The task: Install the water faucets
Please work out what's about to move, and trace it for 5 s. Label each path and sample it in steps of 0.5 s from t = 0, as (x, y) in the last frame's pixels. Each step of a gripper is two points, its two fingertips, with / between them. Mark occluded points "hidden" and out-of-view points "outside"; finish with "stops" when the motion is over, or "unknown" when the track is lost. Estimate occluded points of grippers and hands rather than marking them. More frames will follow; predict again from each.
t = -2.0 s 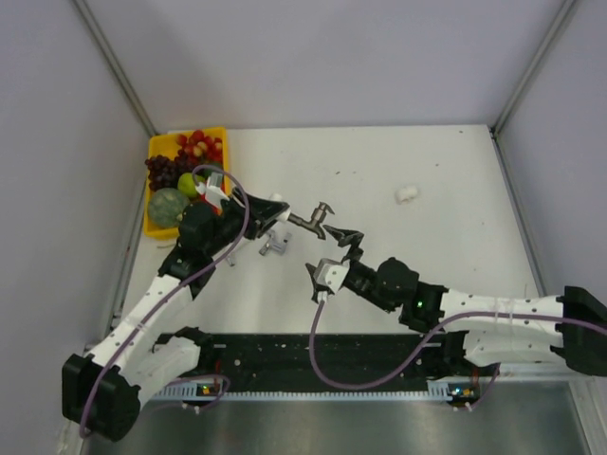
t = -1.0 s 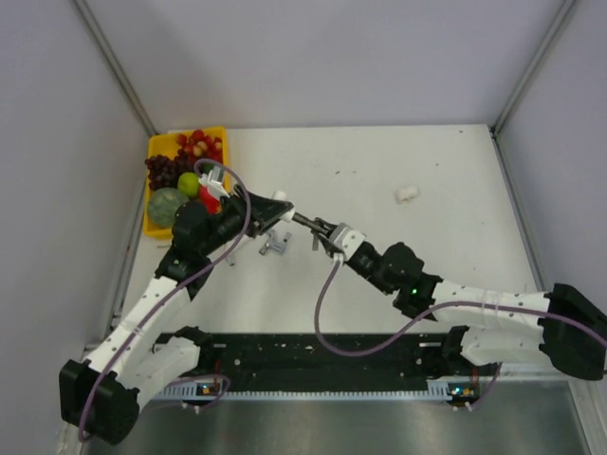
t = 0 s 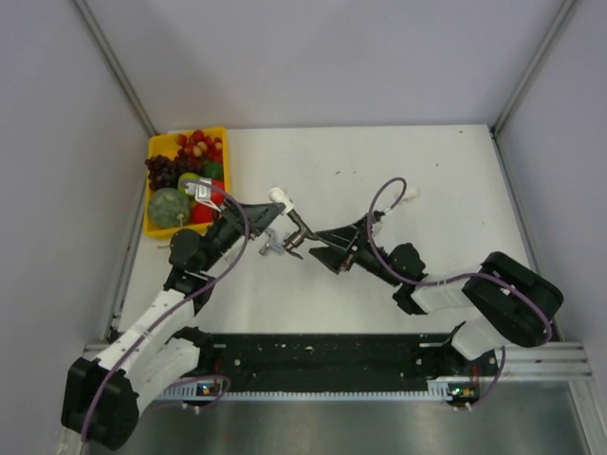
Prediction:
dark metal lever faucet: (299, 234) (299, 233) (300, 232) (300, 232) (302, 232) (308, 229) (316, 229) (327, 232) (323, 244) (328, 241) (330, 240)
white plastic elbow fitting: (281, 199) (279, 201) (279, 203) (281, 202) (282, 204) (282, 213) (286, 216) (296, 218) (286, 233) (290, 231) (291, 230)
robot's left gripper: (280, 203)/(283, 203) (271, 206)/(275, 200) (278, 210)/(281, 203) (281, 210)/(284, 203) (281, 210)/(284, 203) (281, 203)/(281, 203) (263, 206)/(274, 199) (284, 216)/(295, 219) (296, 223)/(299, 232) (299, 227)/(299, 236) (302, 236)/(301, 243)
robot's right gripper: (315, 232)/(310, 248) (329, 219)/(340, 206) (313, 262)/(335, 227) (301, 257)/(316, 229) (294, 241)/(300, 232) (307, 233)/(309, 231) (316, 237)/(318, 234) (327, 240)/(329, 237) (323, 250)/(324, 247) (328, 249)/(329, 246) (329, 247)/(330, 244)

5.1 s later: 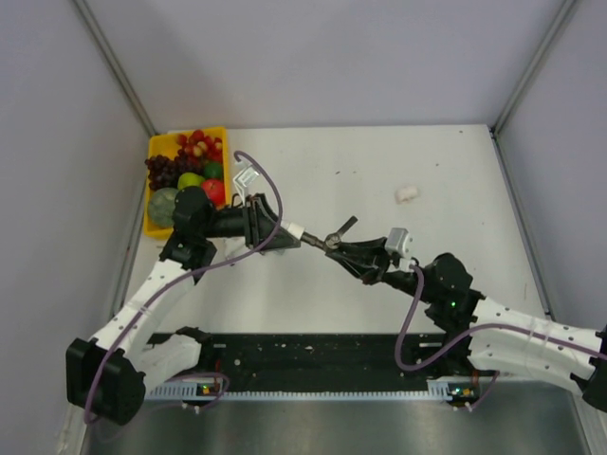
dark metal lever faucet: (330, 240) (326, 244) (320, 249) (322, 237) (320, 239) (318, 241) (336, 229) (362, 219) (372, 233) (382, 247) (382, 248)
white plastic elbow fitting: (291, 230) (285, 233) (277, 242) (280, 230) (276, 234) (272, 237) (308, 246) (345, 249) (351, 257) (357, 265) (361, 266)
robot's left gripper: (302, 237)/(301, 242) (294, 242)/(294, 251) (289, 247)/(290, 258) (292, 235)/(293, 242) (294, 237)/(294, 243) (288, 240)/(289, 249) (280, 238)/(286, 258) (238, 215)/(265, 232) (216, 219)/(249, 226) stops
robot's right gripper: (328, 247)/(330, 244) (325, 253)/(326, 250) (320, 258)/(321, 255) (316, 247)/(320, 238) (311, 247)/(313, 240) (305, 250)/(305, 246) (309, 249)/(309, 245) (367, 219)/(370, 218) (379, 236)/(382, 238) (376, 242)/(379, 246) (378, 247)/(390, 255)

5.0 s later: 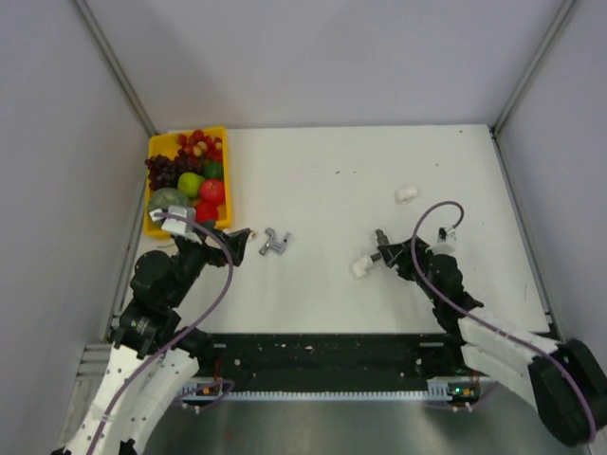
dark metal lever faucet: (382, 248) (383, 248) (383, 248) (382, 247) (375, 244) (367, 243) (365, 245) (354, 246) (351, 257) (350, 266) (349, 268)
white plastic elbow fitting: (361, 266) (362, 266) (362, 266) (357, 261) (348, 260) (342, 261) (339, 262) (328, 263) (320, 266) stops
robot's left gripper: (215, 221)/(248, 228) (216, 221)/(248, 229) (241, 228)/(269, 238) (274, 242)/(294, 246) (307, 260)/(327, 258) (333, 265)/(349, 265) (342, 259)/(350, 264) (334, 251)/(344, 260) (309, 256)/(317, 262) (322, 267)/(325, 276) (321, 261)/(325, 270)
robot's right gripper: (380, 246)/(394, 254) (394, 242)/(408, 243) (376, 240)/(391, 237) (376, 241)/(388, 240) (368, 240)/(373, 238) (361, 239)/(367, 235) (360, 242)/(365, 239) (359, 245)/(366, 242) (356, 256)/(365, 230) (362, 277)/(355, 247) (356, 267)/(355, 260)

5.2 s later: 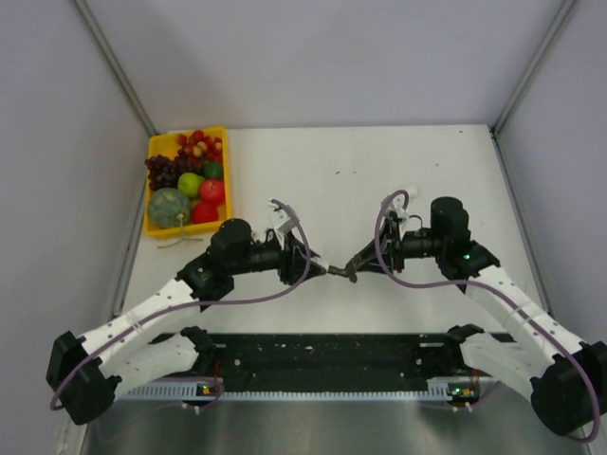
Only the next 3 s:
dark metal lever faucet: (349, 268) (352, 263) (356, 257) (360, 251) stops
white plastic elbow fitting: (318, 265) (324, 253) (333, 240) (340, 226) (350, 223) stops
robot's left gripper: (320, 259)/(326, 269) (311, 241)/(323, 254) (224, 212)/(256, 209) (196, 228)/(230, 221) (175, 237)/(211, 229) (157, 245)/(191, 233) (148, 252)/(181, 238)
robot's right gripper: (354, 265)/(354, 258) (351, 264)/(353, 259) (357, 257)/(361, 256) (363, 246)/(367, 249) (390, 227)/(411, 237) (430, 222)/(460, 224) (457, 222)/(493, 226)

